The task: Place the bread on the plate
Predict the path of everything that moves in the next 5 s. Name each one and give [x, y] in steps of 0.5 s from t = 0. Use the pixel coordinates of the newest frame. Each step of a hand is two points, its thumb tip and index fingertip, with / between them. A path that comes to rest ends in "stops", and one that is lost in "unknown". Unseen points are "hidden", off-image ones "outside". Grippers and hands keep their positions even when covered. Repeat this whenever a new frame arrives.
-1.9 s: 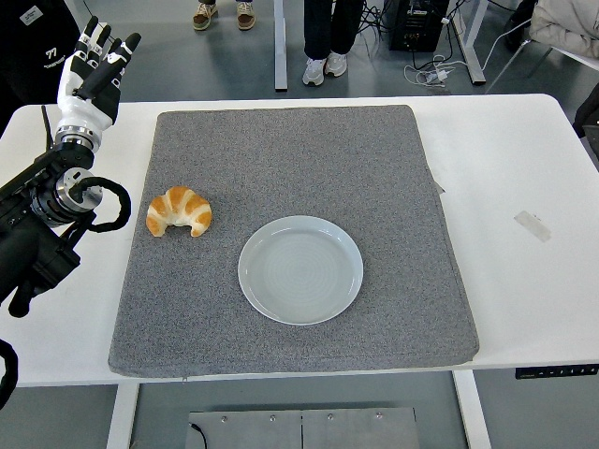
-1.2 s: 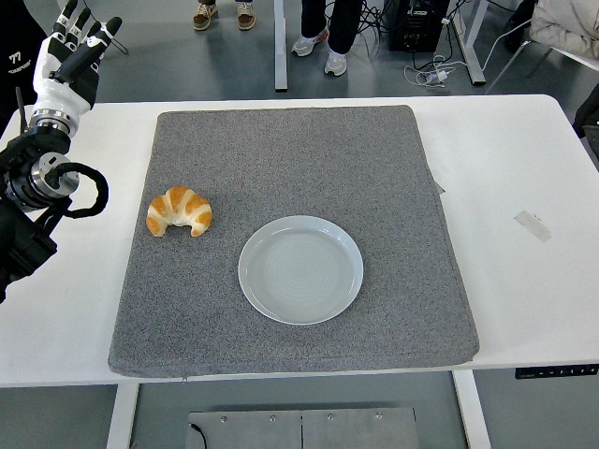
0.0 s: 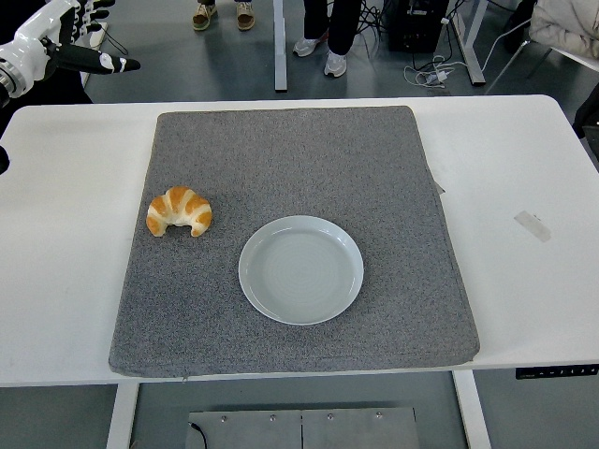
croissant: [179, 210] [179, 210] [179, 210] [179, 210] [179, 210] [179, 210] [181, 208] [187, 207] [193, 205] [188, 192] [188, 157]
black and white robot hand: [139, 65]/[113, 0] [159, 128]/[163, 46] [160, 187]/[176, 108] [164, 235]/[191, 161] [171, 245]/[200, 176] [174, 234]/[201, 165] [179, 227]/[206, 160] [188, 227]/[214, 174] [194, 224]/[219, 191] [190, 211]/[213, 182] [195, 175]/[216, 145]

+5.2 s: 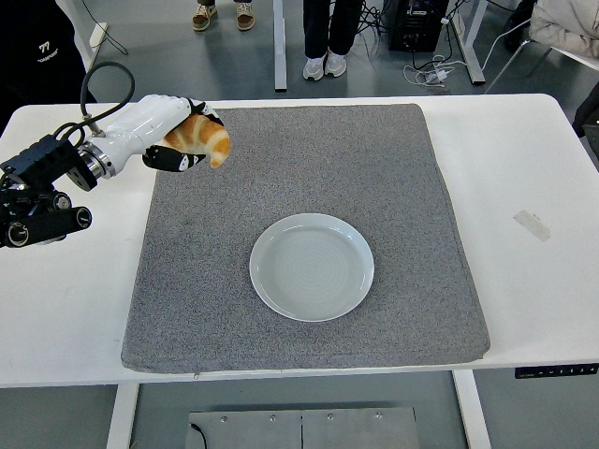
croissant: [194, 138] [256, 158] [297, 196] [310, 235] [307, 259] [311, 263] [306, 259] [314, 260] stops
black and white robot hand: [203, 157]/[223, 125] [262, 175]/[289, 145] [300, 213]/[332, 186] [310, 249]/[343, 226] [306, 272]/[339, 250] [310, 276]/[342, 255] [307, 272]/[338, 251] [308, 281]/[357, 230] [306, 291]/[363, 231] [302, 238]/[346, 164] [294, 132]/[289, 25]

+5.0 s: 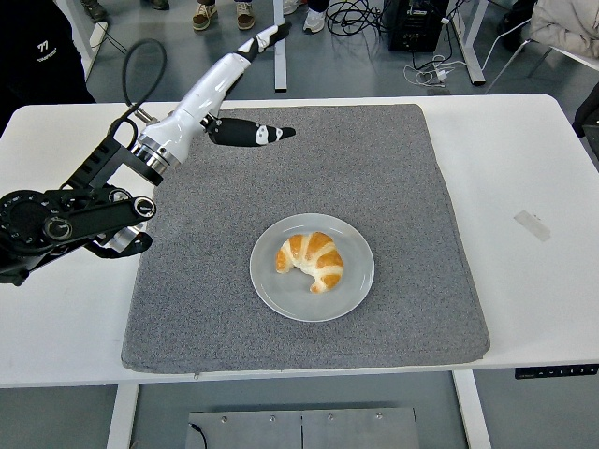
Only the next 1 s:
black and white robot hand: [294, 132]/[289, 25] [194, 41]/[136, 4] [172, 26]/[111, 2]

